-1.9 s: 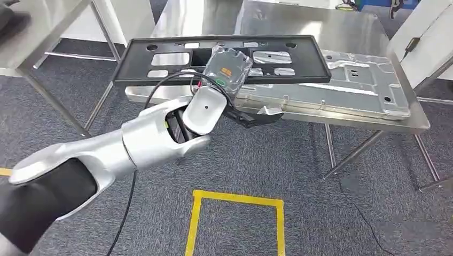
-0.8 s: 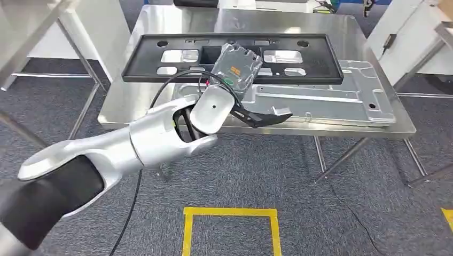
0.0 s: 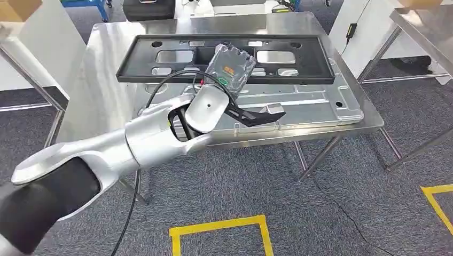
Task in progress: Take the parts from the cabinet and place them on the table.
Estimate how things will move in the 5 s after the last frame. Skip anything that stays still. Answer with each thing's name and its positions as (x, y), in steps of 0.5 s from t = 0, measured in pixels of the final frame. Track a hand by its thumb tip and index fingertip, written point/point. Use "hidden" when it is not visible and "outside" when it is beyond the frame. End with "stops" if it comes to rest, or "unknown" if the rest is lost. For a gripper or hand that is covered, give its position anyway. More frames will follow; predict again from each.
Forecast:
black plastic license plate frame: (226, 59) (205, 56) (162, 66) (176, 78) (192, 94) (205, 106) (213, 102) (200, 95) (224, 83) (235, 68) (243, 55)
left five-fingered robot hand: (248, 74)/(253, 57) (233, 67)/(236, 52) (196, 73)/(194, 57) (205, 81)/(201, 63) (217, 89)/(211, 67) (227, 85)/(220, 54) (249, 78)/(233, 40) (243, 70)/(225, 30) (252, 68)/(236, 27) (253, 66)/(236, 25) (264, 72)/(250, 27)
hand of person in brown shirt: outside outside outside outside outside outside outside outside (415, 85)/(408, 78) (368, 61)/(356, 54) outside

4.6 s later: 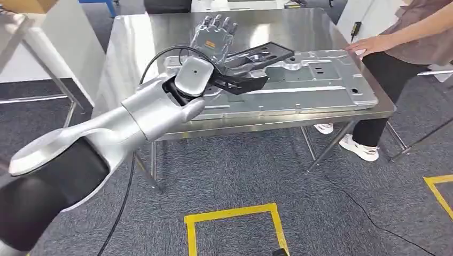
black plastic license plate frame: (237, 65) (245, 52) (252, 39) (260, 31) (261, 24) (262, 16) (289, 16) (338, 22) (379, 35) (415, 52) (450, 69)
left five-fingered robot hand: (253, 66)/(236, 24) (266, 74)/(253, 28) (279, 82)/(270, 33) (295, 86)/(287, 35) (292, 90)/(283, 39) (289, 93)/(280, 43) (284, 89)/(274, 38) (287, 85)/(277, 34) (284, 85)/(274, 33) (275, 84)/(264, 32) (266, 83)/(254, 31)

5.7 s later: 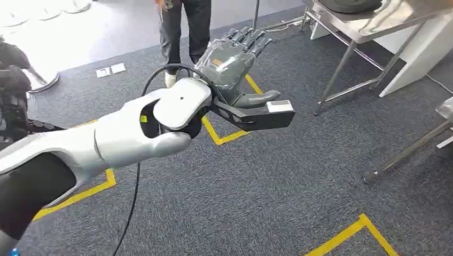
left five-fingered robot hand: (280, 93)/(272, 40) (271, 116)/(261, 71) outside outside outside outside outside outside outside outside outside
left hand of operator: (167, 4)/(163, 11) (222, 9)/(217, 13) (295, 2)/(288, 4) (364, 4)/(357, 8) outside outside outside outside outside outside outside
right hand of operator: outside (301, 13)/(305, 19) (326, 16)/(317, 26) (376, 10)/(363, 21) outside outside outside outside outside outside outside

